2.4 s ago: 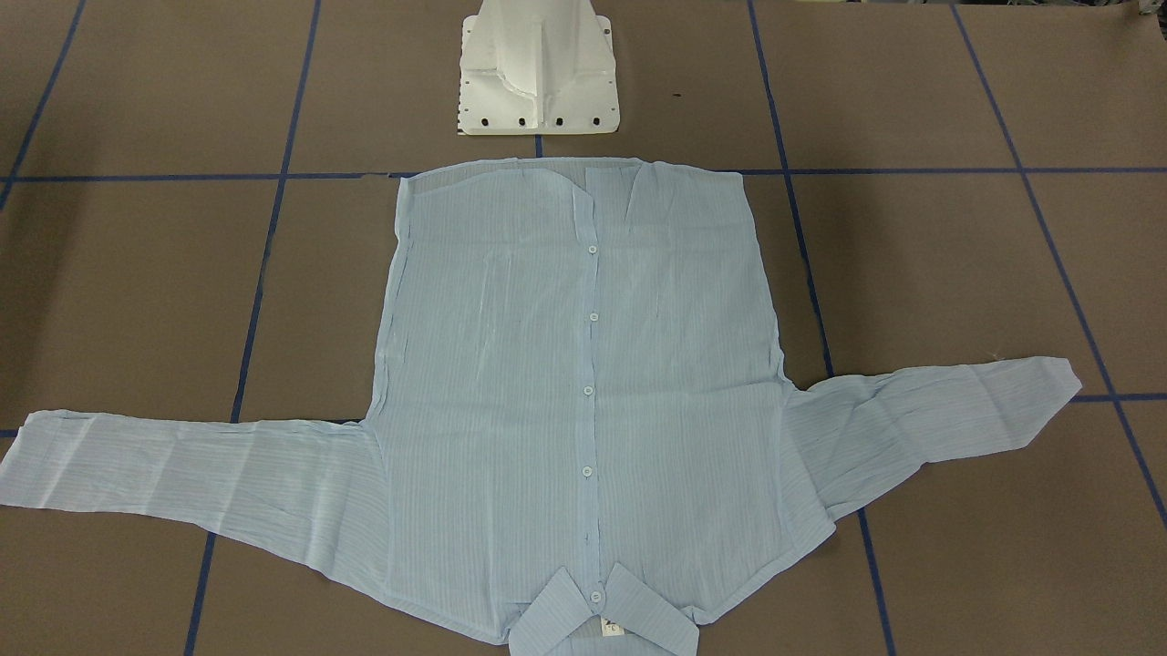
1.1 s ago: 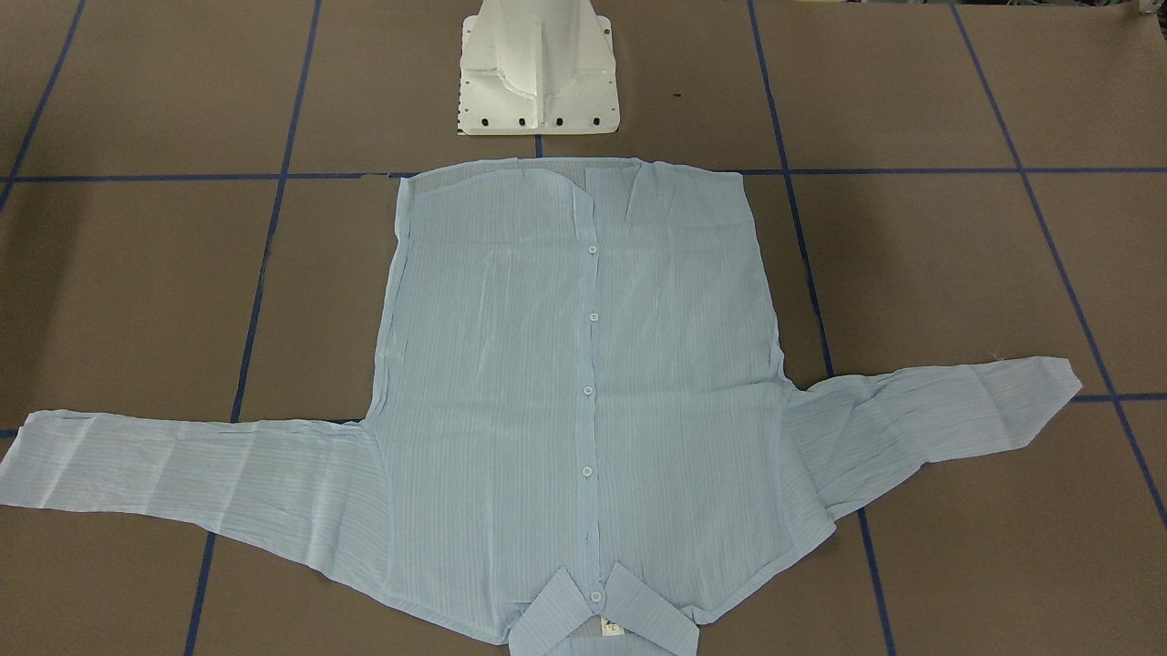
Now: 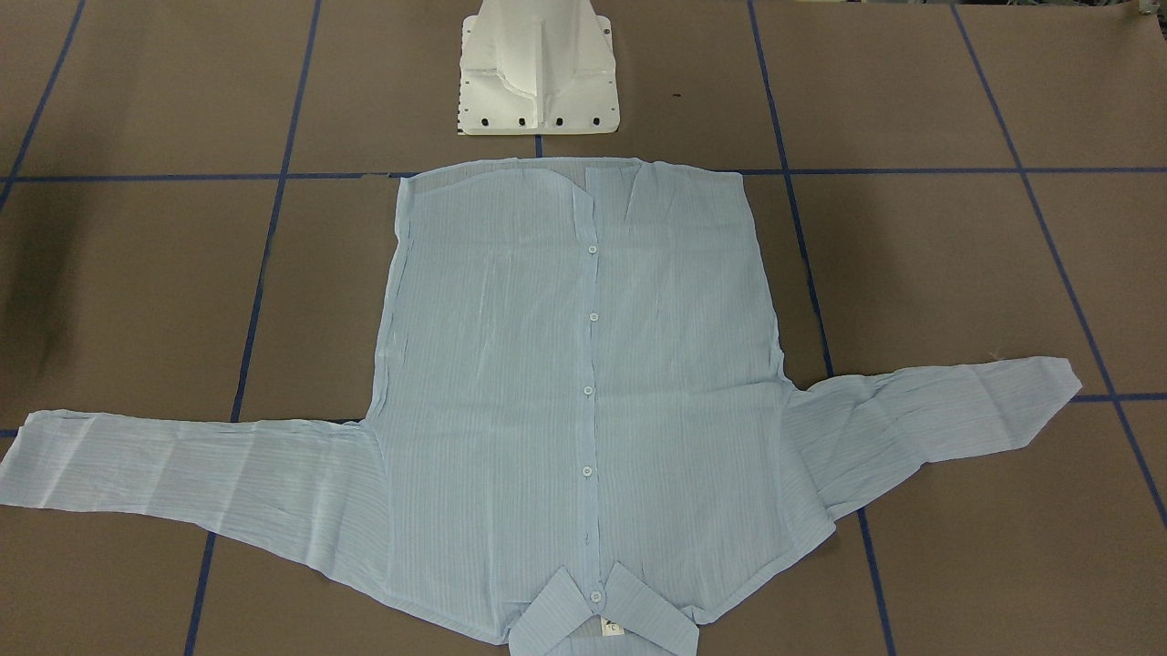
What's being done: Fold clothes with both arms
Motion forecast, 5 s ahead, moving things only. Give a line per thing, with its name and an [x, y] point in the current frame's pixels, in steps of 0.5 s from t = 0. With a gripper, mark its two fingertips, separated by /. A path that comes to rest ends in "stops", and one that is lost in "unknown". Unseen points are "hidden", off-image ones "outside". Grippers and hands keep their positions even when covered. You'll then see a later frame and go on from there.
light blue button-up shirt: [565, 408] [565, 408] [565, 408] [565, 408] [565, 408] [565, 408] [565, 408] [567, 408] [576, 407] [605, 402] [626, 399]
robot's right gripper: outside [32, 407]/outside [55, 418]/outside [55, 425]/[1, 434] [55, 429]/[6, 437] [50, 430]/[13, 436] [38, 433]/[28, 435] [37, 439]/[37, 439] [92, 455]/[91, 455] [241, 468]/[240, 468] [498, 425]/[498, 426]

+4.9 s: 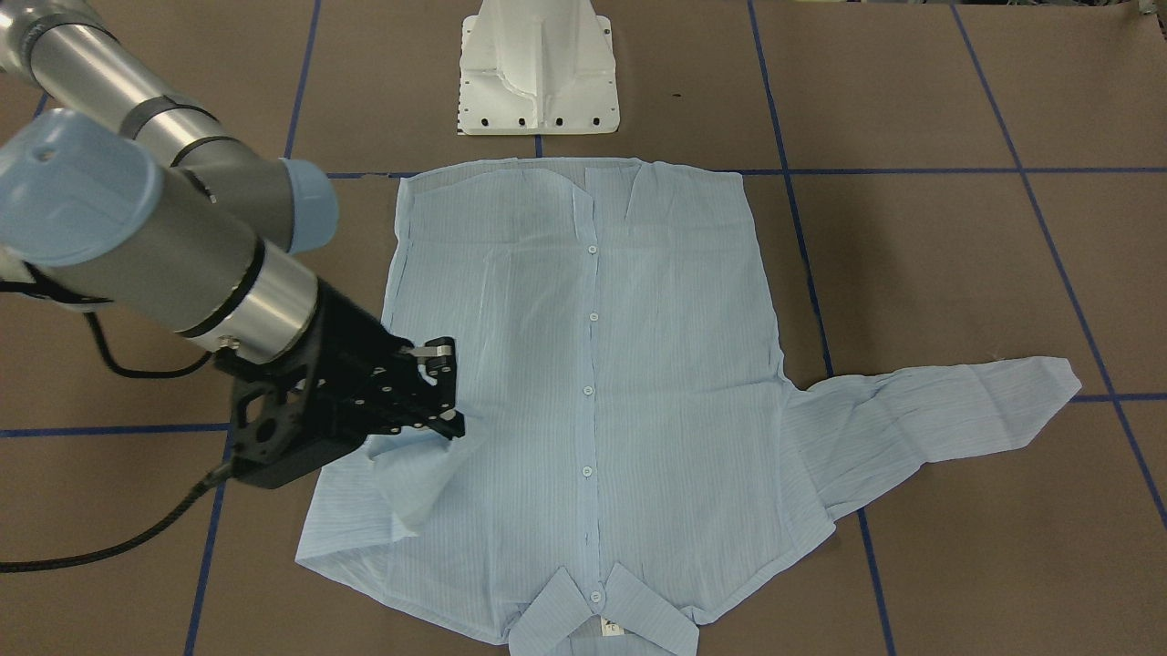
robot's left gripper: outside outside outside outside outside outside/[1109, 350] [1106, 356]/[1053, 362] [1088, 362]/[1040, 369] [1079, 365]/[1035, 371] stops
robot's right gripper: [421, 438]/[420, 438] [621, 411]/[621, 411] [682, 412]/[681, 412] [768, 390]/[740, 403] [782, 377]/[707, 403] [661, 369]/[584, 380] [533, 372]/[453, 379] [471, 370]/[390, 379] [462, 367]/[381, 377] stops

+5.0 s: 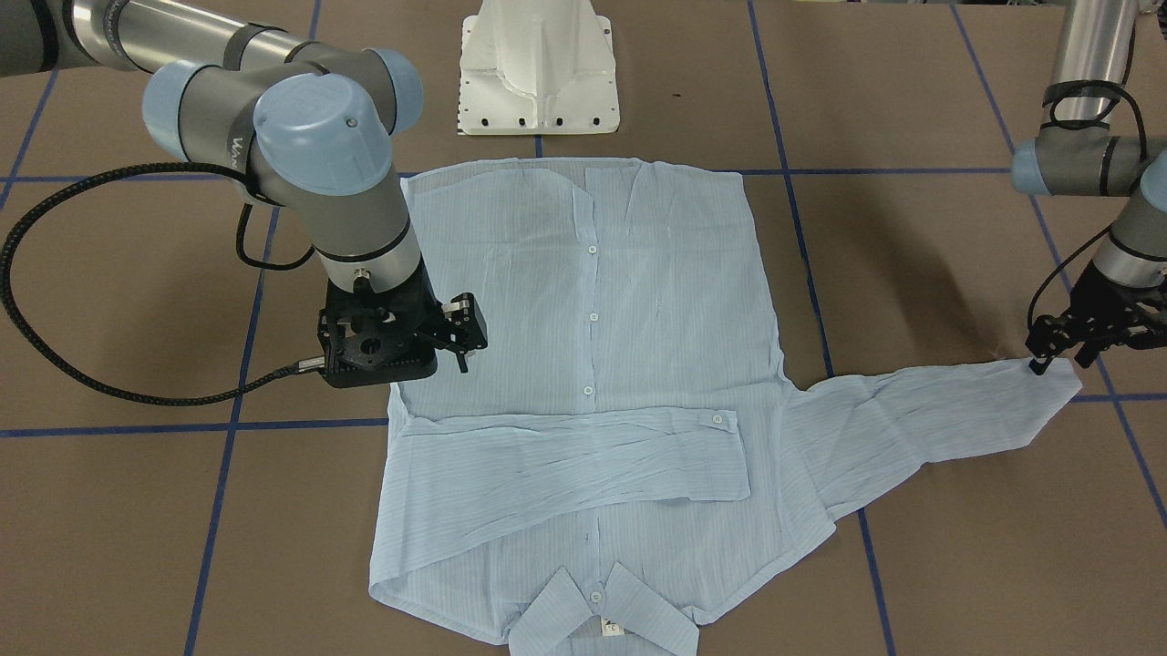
light blue button-up shirt: [634, 397] [634, 397] [634, 397] [635, 397] [635, 397] [636, 397] [636, 397] [635, 397] [618, 397] [598, 396] [588, 395]
robot's left gripper: [1079, 365]/[1035, 371] [1079, 366]/[1037, 372] [1082, 366]/[1040, 372] [1084, 365]/[1044, 373] [1083, 365]/[1046, 373] [1067, 370]/[1057, 372] [1061, 376]/[1060, 376] [1041, 390]/[1040, 391] [872, 416]/[871, 417] [687, 432]/[686, 433] [610, 417]/[609, 418]
robot's right gripper: [462, 367]/[380, 378] [463, 367]/[381, 377] [463, 367]/[382, 377] [463, 367]/[382, 377] [462, 367]/[380, 378] [461, 367]/[380, 378] [455, 366]/[374, 377] [380, 356]/[299, 366] [266, 349]/[183, 360] [216, 346]/[132, 359] [214, 347]/[130, 360]

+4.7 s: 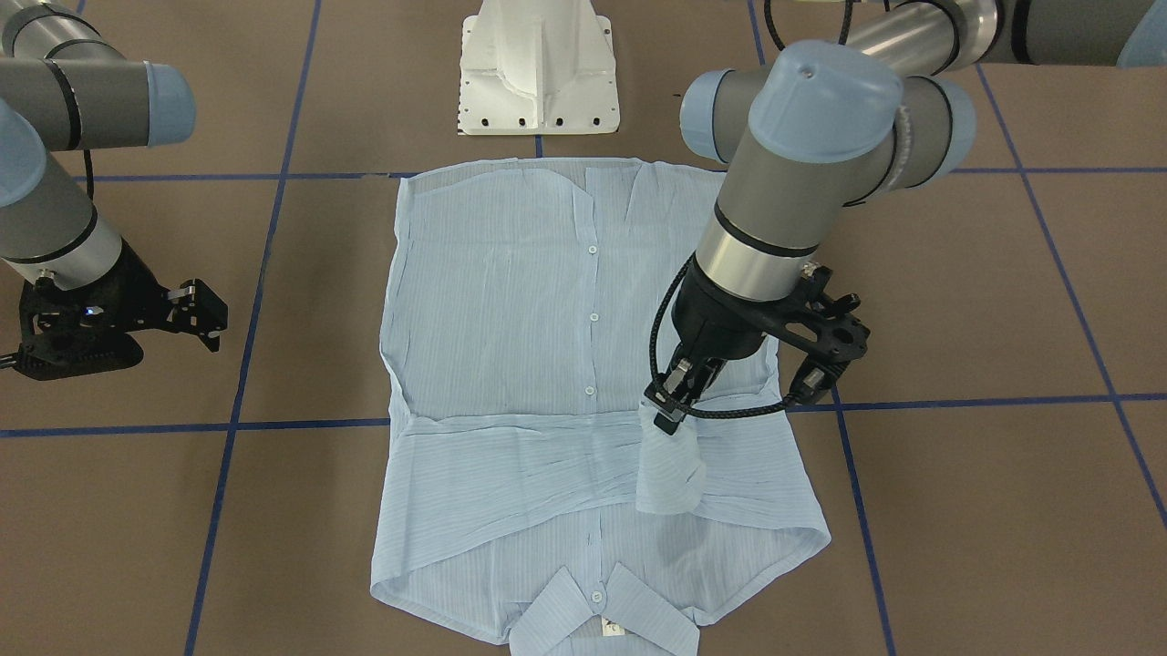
robot's left gripper: [656, 425]/[655, 426] [550, 410]/[549, 411] [478, 382]/[455, 392] [493, 370]/[436, 388] [574, 326]/[515, 335] [689, 260]/[630, 258] [751, 236]/[693, 231] [761, 235]/[704, 231] stops
robot's right gripper: [215, 346]/[130, 360] [214, 348]/[130, 361] [216, 350]/[132, 363] [220, 349]/[135, 361] [264, 322]/[185, 328] [361, 266]/[294, 264] [416, 213]/[357, 211] [425, 190]/[367, 190] [428, 187]/[373, 187] [426, 185]/[378, 185] [422, 186]/[384, 186]

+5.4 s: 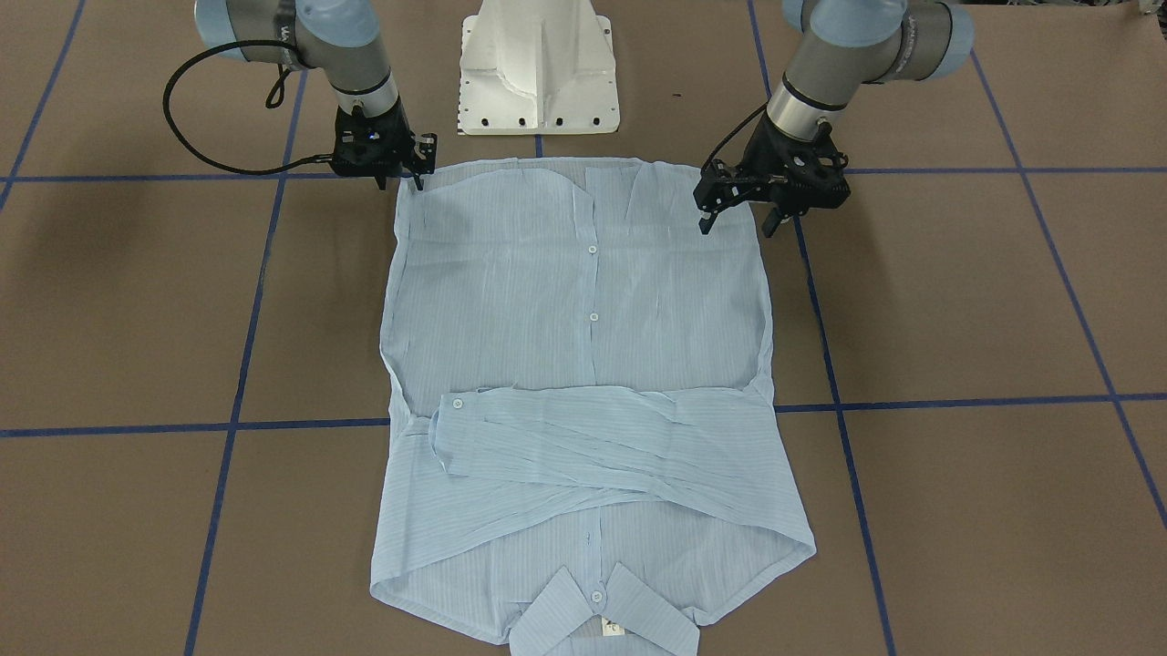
robot's left gripper: [762, 236]/[704, 232] [761, 236]/[703, 232] [760, 236]/[703, 232] [761, 237]/[703, 234] [761, 238]/[703, 235] [763, 238]/[706, 235] [777, 221]/[725, 220] [756, 186]/[710, 190] [748, 178]/[705, 185] stops
robot's right gripper: [420, 186]/[385, 186] [413, 188]/[393, 188] [409, 192]/[391, 192] [409, 195]/[391, 194] [408, 194]/[395, 194] [408, 191]/[408, 191] stops

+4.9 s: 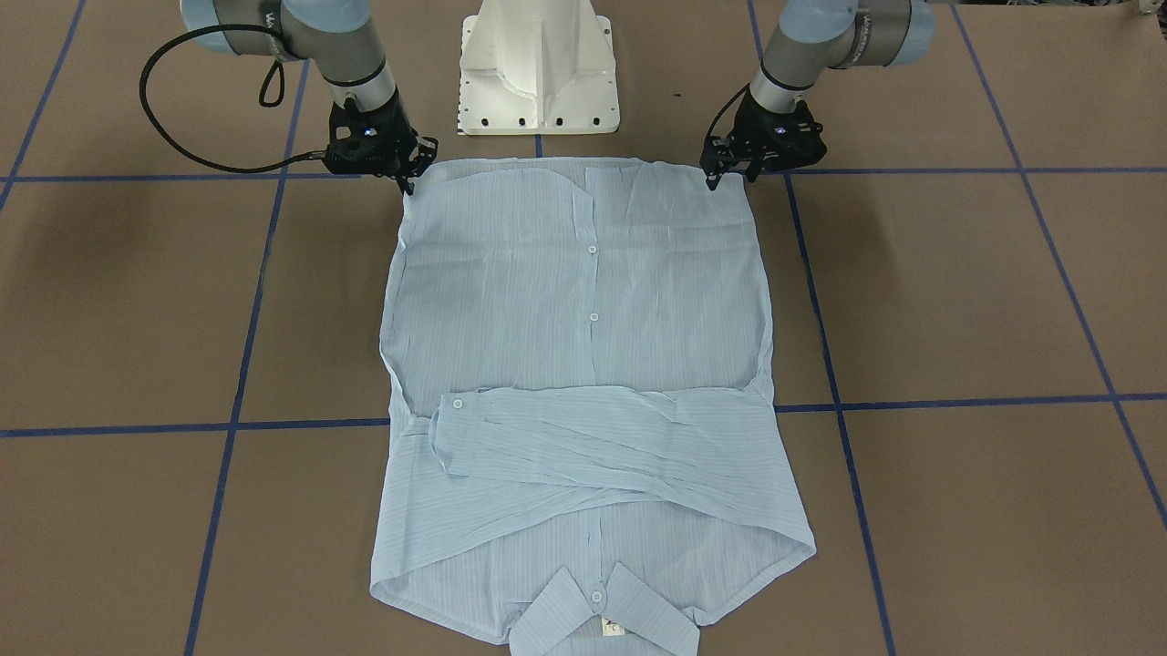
light blue button-up shirt: [585, 394] [585, 394] [585, 394] [585, 394] [585, 392] [585, 394] [585, 397] [585, 400] [586, 416] [587, 436] [589, 456]
robot's left gripper: [747, 181]/[711, 188] [741, 183]/[715, 188] [737, 184]/[717, 188] [723, 186]/[723, 186] [720, 169]/[720, 169] [724, 169]/[724, 169] [733, 180]/[733, 180] [736, 185]/[736, 185] [739, 194]/[739, 194] [755, 235]/[755, 235] [785, 298]/[785, 298]
robot's right gripper: [409, 192]/[409, 192] [409, 193]/[409, 193] [408, 194]/[408, 194] [407, 195]/[407, 195] [401, 195]/[401, 195] [396, 197]/[396, 197] [388, 203]/[388, 203] [377, 210]/[377, 210] [377, 219]/[377, 219] [371, 253]/[371, 253] [351, 316]/[351, 316]

